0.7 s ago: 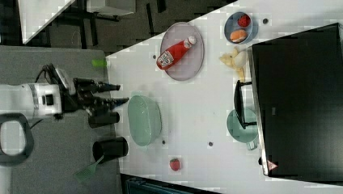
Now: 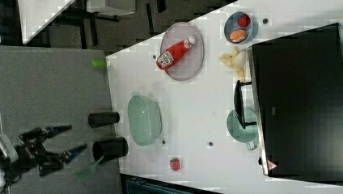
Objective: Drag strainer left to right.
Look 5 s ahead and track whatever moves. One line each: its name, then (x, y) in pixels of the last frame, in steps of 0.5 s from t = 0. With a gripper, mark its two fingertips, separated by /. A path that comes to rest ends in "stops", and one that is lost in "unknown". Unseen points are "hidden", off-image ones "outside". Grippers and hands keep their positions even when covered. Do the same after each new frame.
green oval strainer: (144, 120) (144, 120) (144, 120) (145, 120) (146, 120) (148, 120) (157, 118) (171, 118) (184, 118) (194, 117) (204, 116)
black robot gripper: (72, 127)/(87, 145) (96, 124)/(106, 142) (120, 120)/(126, 139) (137, 117)/(140, 136) (145, 113)/(148, 133) (152, 110)/(156, 131) (162, 106)/(164, 128) (177, 104)/(179, 128) (194, 103)/(194, 129) (207, 100)/(207, 126) (219, 98)/(219, 124)

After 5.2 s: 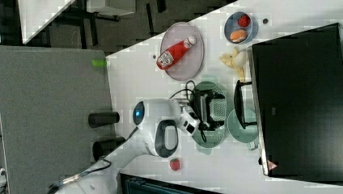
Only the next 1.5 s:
black robot gripper: (225, 96)/(225, 123) (188, 109)/(192, 135) (151, 121)/(159, 147) (118, 132)/(130, 157)

